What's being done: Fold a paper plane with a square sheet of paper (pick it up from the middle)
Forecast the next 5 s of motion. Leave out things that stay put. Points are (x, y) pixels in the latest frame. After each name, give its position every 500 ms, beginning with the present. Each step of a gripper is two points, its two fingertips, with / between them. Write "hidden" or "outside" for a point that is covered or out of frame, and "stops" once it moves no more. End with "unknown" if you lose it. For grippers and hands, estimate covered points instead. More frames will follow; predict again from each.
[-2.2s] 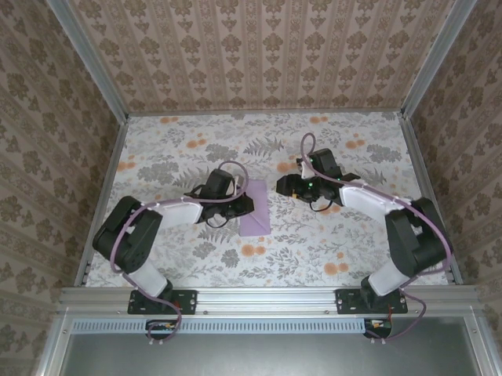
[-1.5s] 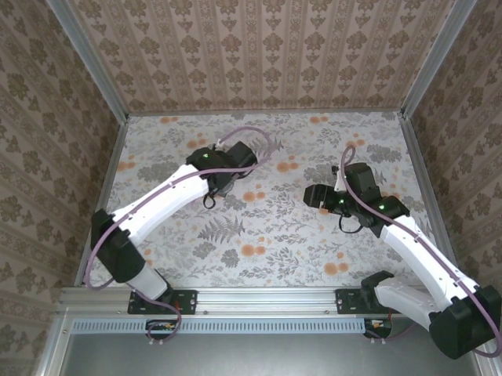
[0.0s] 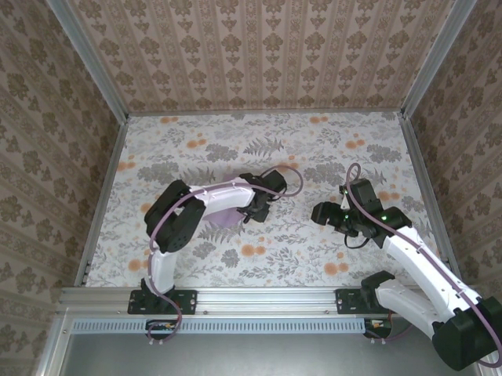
purple paper sheet: (230, 202) (242, 207) (246, 208) (250, 212) (250, 212) (273, 210) stops
robot's left gripper: (246, 210)/(255, 215) (247, 212)/(262, 217) (252, 204)/(268, 208) (226, 201)/(245, 200) (235, 225)/(247, 223) (259, 224)/(268, 221) (263, 212)/(268, 210) (253, 206)/(258, 204) (264, 202)/(266, 201) (268, 202)/(268, 202) (264, 203)/(264, 203)
robot's right gripper: (315, 215)/(334, 223) (312, 215)/(331, 224) (302, 206)/(318, 214) (293, 202)/(308, 210) (289, 206)/(304, 214) (289, 206)/(301, 212) (287, 205)/(289, 205) (280, 202)/(283, 202) (275, 200)/(279, 200) (286, 202)/(296, 205) (289, 218)/(298, 223)

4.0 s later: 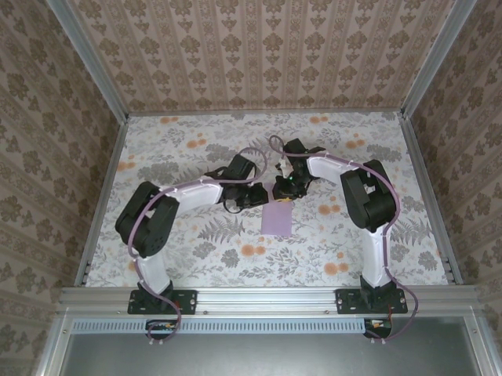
robot's right gripper: (275, 200)/(279, 200) (286, 202)/(296, 205) (289, 218)/(298, 223) (287, 224)/(294, 227) (285, 228)/(292, 232) (280, 224)/(285, 228) (288, 231)/(288, 232) (288, 231)/(291, 233) (292, 228)/(292, 229) (285, 221)/(286, 221) (279, 216)/(279, 216)

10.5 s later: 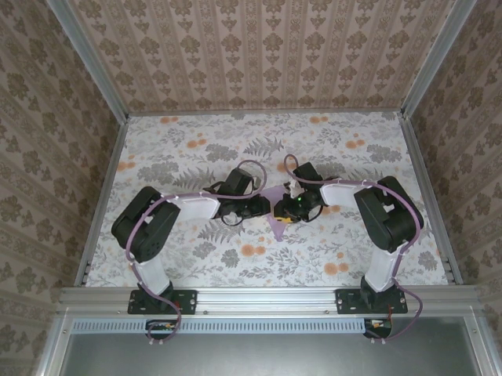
robot's left gripper: (264, 211)/(269, 210) (267, 216)/(271, 215) (269, 217)/(269, 217) (269, 216)/(269, 216) (268, 216)/(269, 216) (267, 215)/(267, 215) (266, 214)/(266, 214) (263, 210)/(269, 210) (275, 224)/(278, 224) (276, 229)/(279, 228) (276, 234)/(279, 234)
robot's right gripper: (274, 217)/(279, 219) (276, 219)/(278, 220) (278, 219)/(280, 220) (279, 216)/(281, 217) (281, 212)/(283, 213) (279, 208)/(281, 209) (279, 211)/(281, 212) stops

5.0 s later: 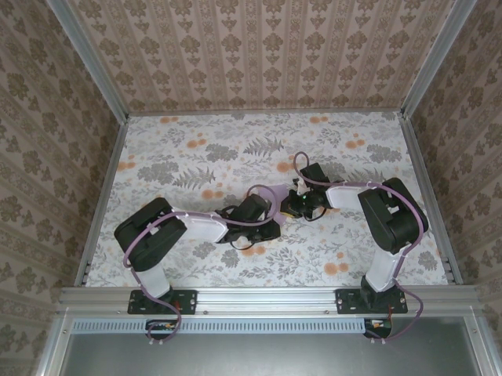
robot's left gripper: (276, 234)/(279, 234) (271, 242)/(271, 242) (270, 230)/(270, 230) (269, 231)/(269, 231) (268, 231)/(268, 231) (271, 230)/(271, 230) (269, 229)/(269, 229) (267, 230)/(268, 230) (265, 230)/(265, 230) stops
robot's right gripper: (281, 212)/(282, 213) (281, 212)/(283, 213) (281, 212)/(282, 213) (281, 212)/(282, 213) (279, 214)/(280, 215) (275, 223)/(276, 223) (275, 222)/(275, 222) (283, 212)/(284, 212) (288, 204)/(288, 204) (275, 219)/(275, 220) (291, 204)/(292, 204)

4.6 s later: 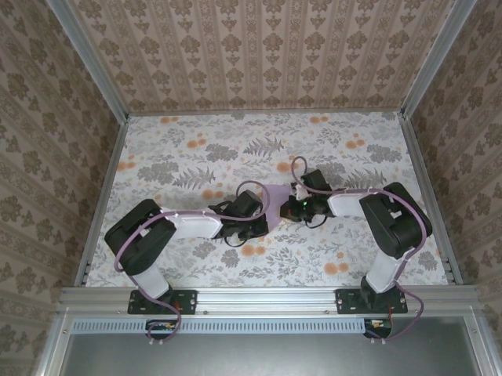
purple paper sheet: (275, 206) (275, 207) (274, 208) (274, 208) (274, 208) (278, 204) (282, 201) stops
robot's left gripper: (264, 231)/(264, 231) (263, 228)/(263, 228) (268, 214)/(269, 214) (261, 218)/(261, 218) (260, 218)/(260, 218) (253, 213)/(260, 212) (248, 205)/(267, 208) (266, 205)/(279, 215) (269, 207)/(276, 213) (270, 210)/(273, 213) (270, 211)/(271, 212)
robot's right gripper: (280, 215)/(280, 216) (291, 199)/(294, 201) (288, 205)/(298, 212) (282, 210)/(289, 217) (279, 212)/(285, 217) (281, 212)/(281, 213) (286, 207)/(286, 207) (284, 201)/(284, 202) (283, 201)/(284, 203) (282, 199)/(285, 203) (286, 188)/(295, 197)

